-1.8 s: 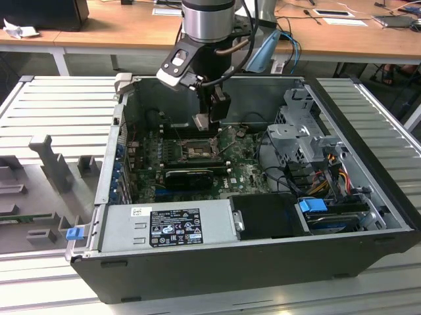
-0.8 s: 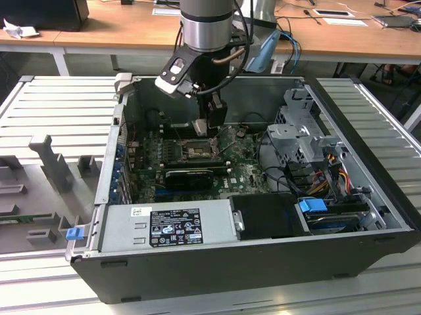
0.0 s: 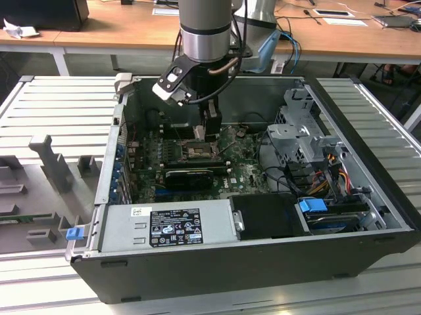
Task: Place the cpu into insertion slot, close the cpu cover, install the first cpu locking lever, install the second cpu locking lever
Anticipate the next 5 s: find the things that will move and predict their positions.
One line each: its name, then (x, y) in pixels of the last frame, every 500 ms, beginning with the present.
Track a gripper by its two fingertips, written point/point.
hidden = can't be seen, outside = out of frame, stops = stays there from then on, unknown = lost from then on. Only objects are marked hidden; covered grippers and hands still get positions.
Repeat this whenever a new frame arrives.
silver cpu chip: (204, 133) (200, 137) (197, 140) (197, 141) (197, 143) (197, 145) stops
gripper: (210, 142)/(206, 128) (208, 146)/(206, 132) (200, 151)/(198, 136) (200, 151)/(199, 137) (201, 152)/(199, 139) (200, 155)/(199, 141) (200, 155)/(199, 142) stops

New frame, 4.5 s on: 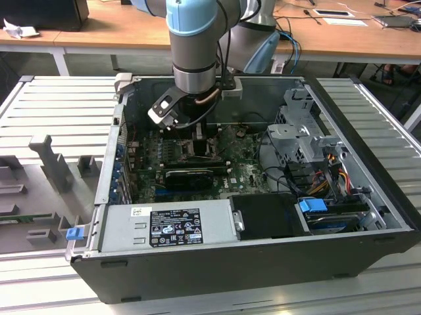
gripper: (200, 157)/(199, 144) (200, 158)/(199, 145) (200, 158)/(199, 145) (200, 158)/(199, 143) (201, 158)/(200, 142) (201, 158)/(200, 142) (201, 158)/(200, 142) (202, 155)/(200, 140) (201, 152)/(201, 143) (201, 146)/(201, 145) (201, 145)/(201, 144)

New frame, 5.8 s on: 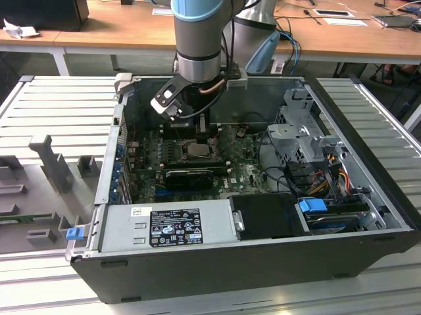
gripper: (202, 144)/(202, 143) (202, 143)/(202, 143) (202, 143)/(202, 142) (203, 142)/(203, 141) (203, 139)/(203, 139) (204, 139)/(204, 139) (205, 137)/(205, 137) (205, 136)/(205, 135) (207, 135)/(207, 135) stops

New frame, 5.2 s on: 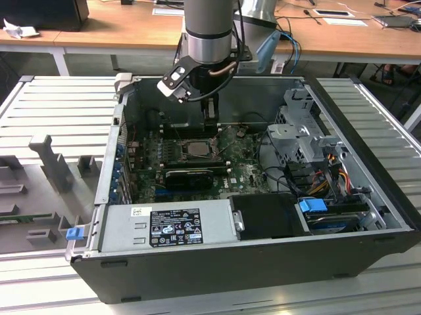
gripper: (209, 132)/(209, 132) (211, 131)/(211, 131) (212, 129)/(212, 129) (213, 127)/(213, 127) (215, 125)/(214, 125) (218, 124)/(218, 124) (222, 124)/(222, 124) (226, 124)/(226, 124) (229, 124)/(229, 124) (233, 125)/(233, 125) (237, 128)/(237, 128)

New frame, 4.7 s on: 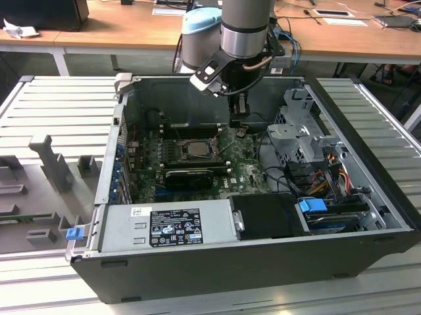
metal cpu cover: (223, 140) (223, 140) (223, 140) (222, 140) (221, 140) (220, 140) (219, 139) (217, 139) stops
gripper: (234, 127)/(234, 127) (238, 129)/(238, 129) (241, 130)/(240, 130) (242, 134)/(241, 134) (239, 135)/(239, 135) (235, 135)/(235, 135) (233, 135)/(233, 135) (231, 135)/(231, 135) (229, 135)/(229, 135) stops

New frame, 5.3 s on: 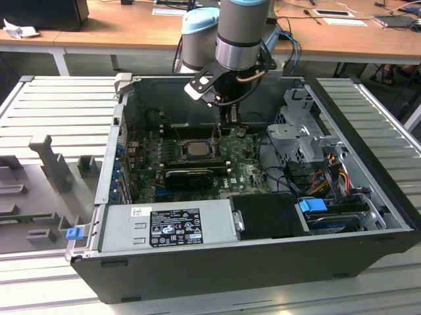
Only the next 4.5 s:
metal cpu cover: (214, 138) (213, 138) (213, 138) (212, 138) (203, 145) (199, 148) stops
gripper: (225, 135)/(225, 135) (223, 135)/(223, 135) (222, 135)/(222, 135) (221, 135)/(221, 135) (220, 135)/(220, 135) (219, 135)/(219, 135) (217, 137)/(217, 137) (211, 140)/(211, 140) (205, 141)/(205, 140) (200, 141)/(200, 140)

